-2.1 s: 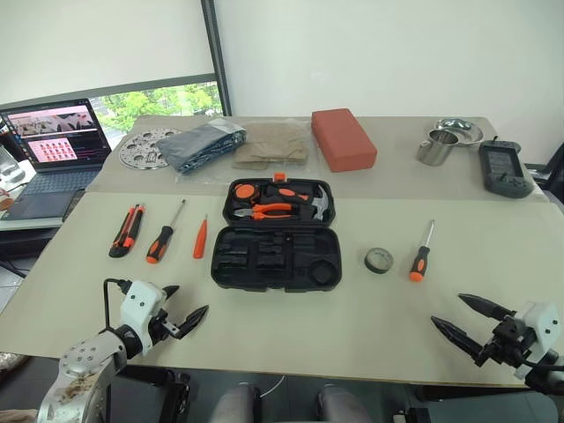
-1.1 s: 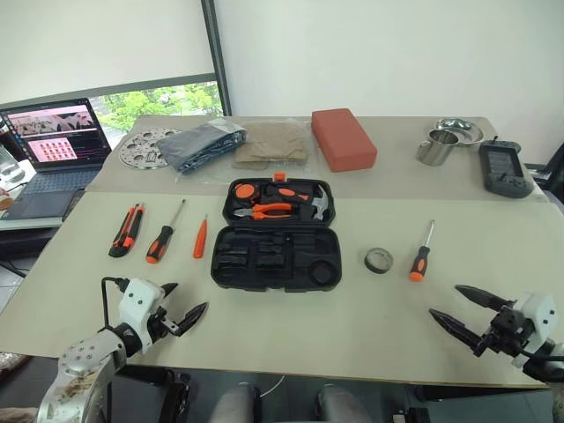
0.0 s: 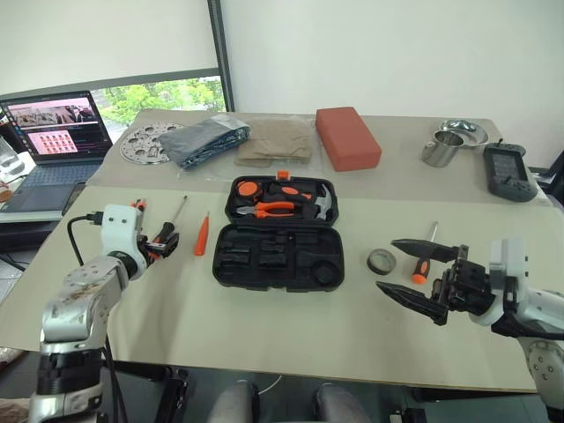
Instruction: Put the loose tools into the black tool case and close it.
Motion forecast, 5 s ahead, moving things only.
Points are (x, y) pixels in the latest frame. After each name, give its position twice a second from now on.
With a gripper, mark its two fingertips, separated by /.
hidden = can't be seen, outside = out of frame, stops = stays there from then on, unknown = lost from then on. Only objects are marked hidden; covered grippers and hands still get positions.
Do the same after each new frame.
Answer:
black and orange screwdriver: (165, 235) (165, 235) (182, 222) (238, 190) (266, 231) (264, 230) (263, 228) (260, 227) (261, 228) stops
left gripper: (148, 236)/(178, 234) (146, 241)/(179, 242) (172, 231)/(184, 234) (225, 191)/(231, 203) (248, 226)/(248, 237) (248, 224)/(248, 236) (248, 222)/(248, 235) (249, 214)/(248, 241) (256, 217)/(257, 234) (264, 220)/(265, 227) (268, 226)/(269, 231)
right gripper: (391, 242)/(375, 282) (390, 243)/(375, 284) (396, 241)/(380, 281) (418, 236)/(398, 275) (441, 252)/(416, 288) (440, 251)/(414, 288) (438, 251)/(411, 287) (437, 251)/(409, 287) (434, 251)/(407, 288) stops

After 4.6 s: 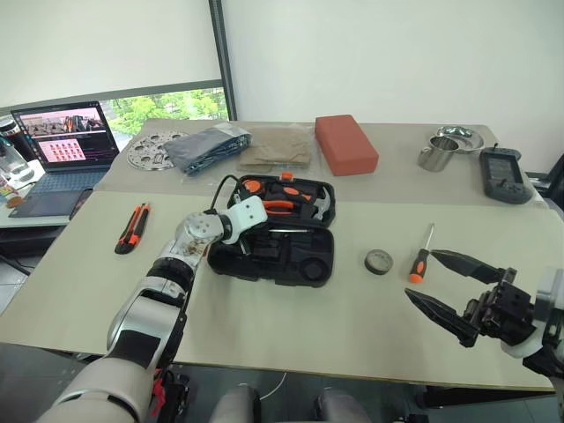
left gripper: (267, 222)/(269, 227) (268, 226)/(269, 232) (269, 229)/(269, 235) (268, 225)/(270, 230) (264, 217)/(267, 222) (282, 224)/(284, 227) (281, 225)/(283, 229) (280, 226)/(281, 230) (257, 213)/(259, 217) (232, 210)/(233, 214) (231, 223)/(229, 244)
right gripper: (430, 252)/(405, 289) (431, 251)/(405, 288) (431, 250)/(406, 287) (432, 247)/(406, 285) (432, 247)/(406, 284) (434, 249)/(408, 285) (433, 248)/(407, 284) (432, 247)/(406, 284) (429, 245)/(400, 275) (428, 249)/(398, 265) (429, 258)/(407, 263)

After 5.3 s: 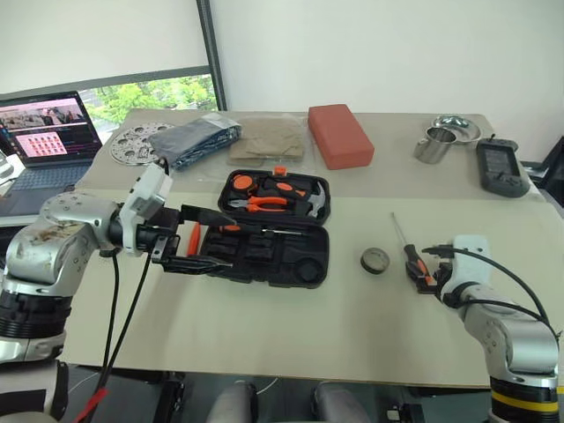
black and orange screwdriver: (412, 252) (417, 234) (355, 220) (285, 232) (281, 238) (281, 241) (279, 241) (276, 242) (281, 242) (287, 241) (291, 241)
left gripper: (237, 222)/(233, 265) (235, 225)/(231, 268) (206, 220)/(211, 260) (167, 221)/(180, 258) (159, 223)/(174, 260) (158, 222)/(173, 258) (159, 220)/(174, 256) (162, 225)/(177, 261) (145, 222)/(177, 241) (164, 232)/(200, 235) (183, 233)/(212, 234)
right gripper: (425, 263)/(410, 266) (429, 243)/(415, 249) (372, 226)/(362, 235) (303, 229)/(301, 241) (294, 220)/(292, 241) (285, 212)/(283, 238) (277, 233)/(277, 238) (271, 234)/(271, 239) (292, 208)/(295, 237) (347, 213)/(333, 249) (375, 214)/(354, 249)

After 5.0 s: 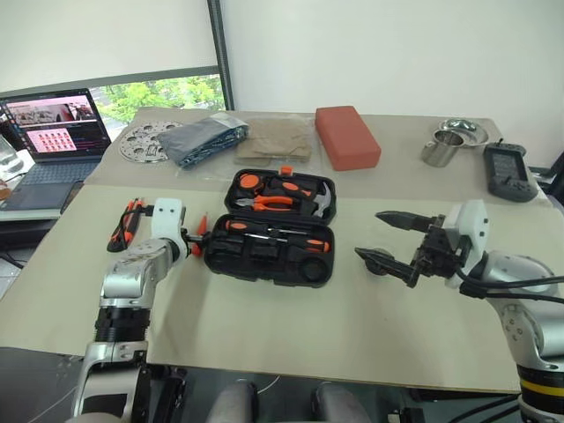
slim orange tester screwdriver: (200, 235) (201, 215) (200, 189) (241, 226) (250, 240) stops
left gripper: (183, 233)/(212, 234) (191, 210)/(210, 214) (199, 183)/(208, 189) (236, 221)/(237, 231) (245, 234)/(244, 245) (248, 236)/(246, 247) (252, 215)/(249, 245) (256, 215)/(257, 225) (251, 223)/(253, 227) stops
right gripper: (375, 214)/(354, 249) (384, 218)/(365, 255) (393, 226)/(377, 265) (406, 237)/(387, 273) (412, 240)/(391, 276) (412, 240)/(391, 278) (412, 241)/(391, 279) (407, 243)/(388, 280) stops

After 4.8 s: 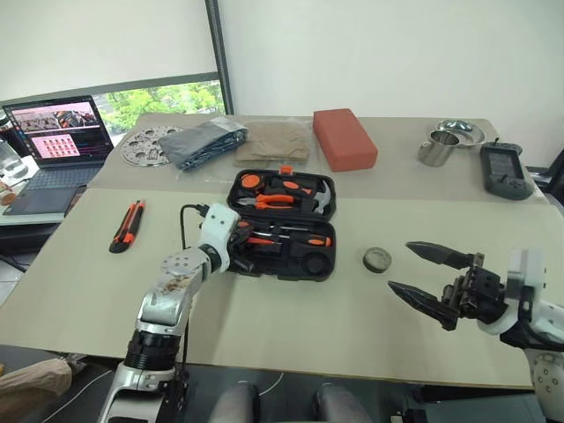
left gripper: (251, 226)/(254, 230) (247, 226)/(251, 229) (241, 232)/(246, 234) (240, 232)/(246, 235) (237, 234)/(244, 237) (235, 235)/(241, 238) (231, 228)/(244, 239) (213, 207)/(244, 246) (147, 209)/(186, 230) (107, 226)/(142, 230) (111, 233)/(136, 235)
right gripper: (405, 244)/(388, 282) (407, 243)/(389, 281) (407, 244)/(390, 282) (408, 245)/(391, 282) (408, 245)/(391, 282) (409, 243)/(391, 281) (407, 240)/(390, 279) (401, 235)/(385, 273) (394, 231)/(380, 270) (388, 226)/(375, 266) (385, 224)/(373, 265)

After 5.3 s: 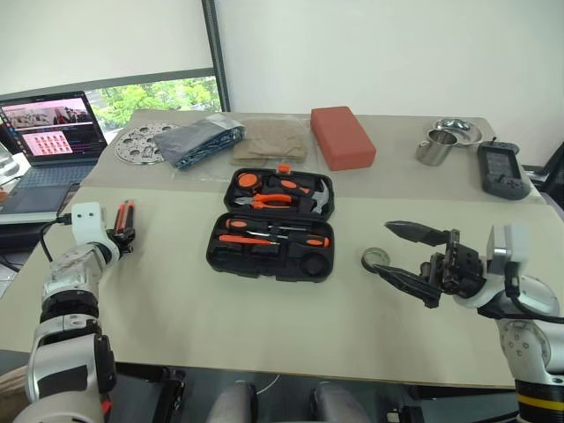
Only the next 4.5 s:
orange and black utility knife: (123, 226) (156, 220) (261, 243) (256, 256) stops
left gripper: (115, 233)/(134, 233) (145, 226)/(161, 229) (244, 236)/(244, 256) (240, 249)/(238, 264) (241, 248)/(239, 266) (246, 235)/(243, 263) (259, 212)/(253, 249) (264, 233)/(261, 253) (269, 253)/(269, 257) (274, 247)/(273, 251)
right gripper: (384, 224)/(373, 266) (389, 226)/(377, 267) (395, 226)/(382, 266) (404, 232)/(389, 272) stops

